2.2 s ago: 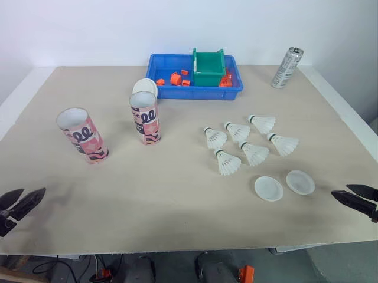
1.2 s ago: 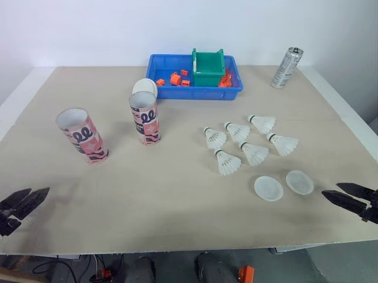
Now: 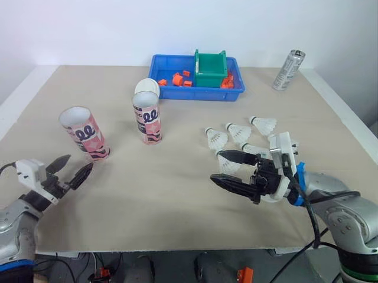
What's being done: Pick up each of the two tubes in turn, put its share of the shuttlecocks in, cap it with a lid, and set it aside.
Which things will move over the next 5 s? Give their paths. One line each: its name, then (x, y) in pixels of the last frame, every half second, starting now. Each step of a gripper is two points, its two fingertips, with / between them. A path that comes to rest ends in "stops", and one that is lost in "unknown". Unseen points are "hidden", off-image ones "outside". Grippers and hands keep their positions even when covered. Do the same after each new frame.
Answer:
pink patterned tube: (84, 134) (86, 135) (88, 135) (90, 136) (109, 158) (125, 175) (132, 174) (133, 173) (134, 174) (138, 173) (147, 167)
white shuttlecock: (228, 162) (228, 162) (229, 163) (229, 163) (231, 163) (232, 163) (233, 162) (235, 161) (219, 153) (198, 143) (185, 140)
white shuttlecock: (216, 138) (216, 138) (217, 138) (217, 139) (219, 139) (221, 139) (221, 139) stops
left gripper: (71, 155)/(93, 163) (78, 152)/(98, 159) (85, 149)/(103, 155) (92, 146)/(109, 151) (106, 158)/(113, 175) (118, 168)/(117, 193) (123, 166)/(124, 192) (126, 166)/(126, 192) (126, 167)/(127, 193) (130, 167)/(130, 192) (139, 162)/(139, 185)
right gripper: (210, 177)/(217, 153) (209, 179)/(217, 154) (208, 181)/(216, 155) (207, 183)/(216, 157) (207, 186)/(222, 167) (207, 186)/(229, 173) (211, 173)/(233, 163) (222, 168)/(233, 164) (215, 161)/(223, 158) (198, 154)/(209, 149) (187, 151)/(197, 145)

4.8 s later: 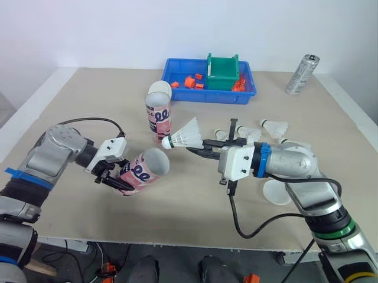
pink patterned tube: (144, 171) (152, 162) stops
white shuttlecock: (184, 136) (187, 144) (187, 146) hidden hidden hidden hidden hidden hidden hidden hidden
white shuttlecock: (225, 140) (221, 139) (221, 139) (221, 139) (221, 139) (221, 139) (213, 136) (196, 128) (172, 147) (159, 159) (157, 161)
left gripper: (135, 165)/(135, 189) (145, 156)/(145, 180) (145, 157)/(144, 181) stops
right gripper: (186, 148)/(196, 142) (188, 155)/(197, 149) (187, 160)/(192, 144) (196, 163)/(203, 140) (213, 154)/(229, 143) (207, 146)/(222, 138) (202, 143)/(213, 139) (193, 139)/(203, 135) (175, 159)/(182, 148) (195, 154)/(202, 132) (233, 164)/(243, 148)

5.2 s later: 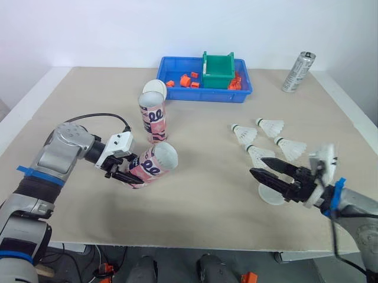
pink patterned tube: (151, 165) (151, 165) (151, 165) (151, 165) (152, 165) (152, 165) (152, 165) (153, 163) (157, 157) (161, 156) (165, 156)
white shuttlecock: (261, 156) (261, 156) (261, 155) (254, 147) (223, 138) (185, 142) (173, 150) (165, 155) (170, 149) (173, 147) (176, 147)
left gripper: (144, 159)/(144, 183) (144, 159)/(144, 183) (144, 159)/(144, 183) (144, 159)/(144, 183) (144, 159)/(144, 183) (145, 159)/(145, 182) (145, 159)/(145, 182) (145, 157)/(145, 181) (149, 151)/(149, 175) (152, 150)/(153, 174) (156, 151)/(157, 175)
right gripper: (249, 170)/(260, 159) (248, 167)/(261, 157) (249, 163)/(263, 156) (251, 156)/(260, 154) (225, 150)/(234, 146) (193, 158)/(198, 145) (187, 172)/(185, 145) (180, 178)/(173, 144) (172, 153)/(172, 144) (172, 148)/(172, 144) (174, 148)/(174, 144)

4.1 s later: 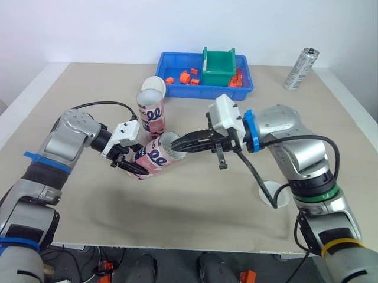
pink patterned tube: (158, 156) (162, 156) (166, 156) (169, 156) (176, 160) (186, 167) (188, 167) (191, 166) stops
white shuttlecock: (171, 148) (174, 147) (176, 147) (179, 146) (182, 149) (187, 157) (189, 158) (192, 157) stops
white plastic lid: (275, 195) (275, 194) (275, 194) (274, 194) (273, 192) (271, 190) (271, 190) (272, 189) (266, 188) (238, 160) (206, 148)
left gripper: (149, 150)/(149, 173) (153, 151)/(154, 174) (157, 151)/(158, 175) (161, 152)/(162, 176) (170, 159)/(174, 180) (183, 168)/(191, 187) (186, 167)/(195, 186) (189, 167)/(197, 185) stops
right gripper: (171, 148)/(171, 144) (173, 148)/(173, 144) (174, 148)/(174, 144) (184, 145)/(183, 141) (225, 146)/(225, 142) (256, 170)/(253, 159) (269, 183)/(260, 160) (270, 185)/(263, 167) (259, 179)/(258, 175) (230, 148)/(229, 144) (197, 137)/(195, 134)

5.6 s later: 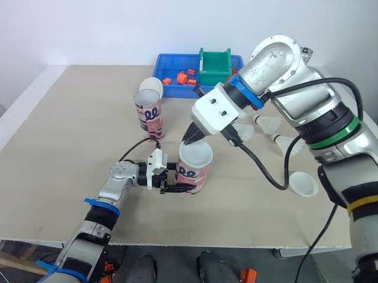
left gripper: (191, 167)/(197, 187) (192, 167)/(198, 187) (190, 167)/(197, 186) (189, 167)/(196, 186) (187, 167)/(195, 185) (187, 167)/(194, 185) (188, 167)/(195, 186) (191, 169)/(197, 193) (182, 169)/(186, 196) (163, 148)/(167, 177) (157, 154)/(157, 185)
right gripper: (184, 144)/(182, 141) (188, 146)/(186, 143) (189, 141)/(187, 137) (190, 136)/(188, 132) (191, 135)/(188, 130) (190, 147)/(188, 143) (194, 155)/(192, 148) (215, 166)/(214, 144) (226, 181)/(226, 151) (213, 196)/(216, 167) (196, 196)/(202, 169)

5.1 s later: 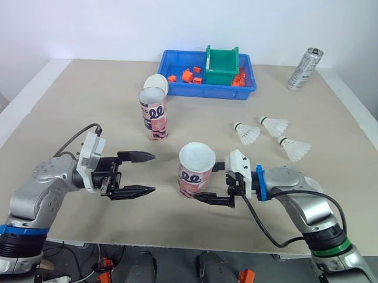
pink patterned tube: (196, 170) (194, 169) (229, 138) (283, 114) (328, 131) (366, 146) (371, 149) (371, 149) (367, 145) (369, 147) (370, 149)
white plastic lid: (197, 156) (195, 156) (237, 121) (280, 87) hidden hidden hidden hidden hidden hidden hidden
left gripper: (156, 157)/(156, 189) (154, 160)/(154, 192) (172, 153)/(174, 183) (196, 141)/(201, 169) (211, 133)/(219, 161) (226, 126)/(234, 154) (231, 126)/(239, 157) (226, 131)/(234, 161) (178, 145)/(191, 163) (133, 157)/(152, 168) (118, 149)/(139, 157)
right gripper: (193, 196)/(200, 168) (185, 189)/(195, 168) (211, 157)/(225, 141) (259, 131)/(276, 119) (307, 141)/(322, 132) (346, 150)/(360, 143) (344, 160)/(367, 150) (344, 174)/(368, 167) (308, 159)/(329, 150) (234, 155)/(250, 141) (214, 163)/(229, 149)

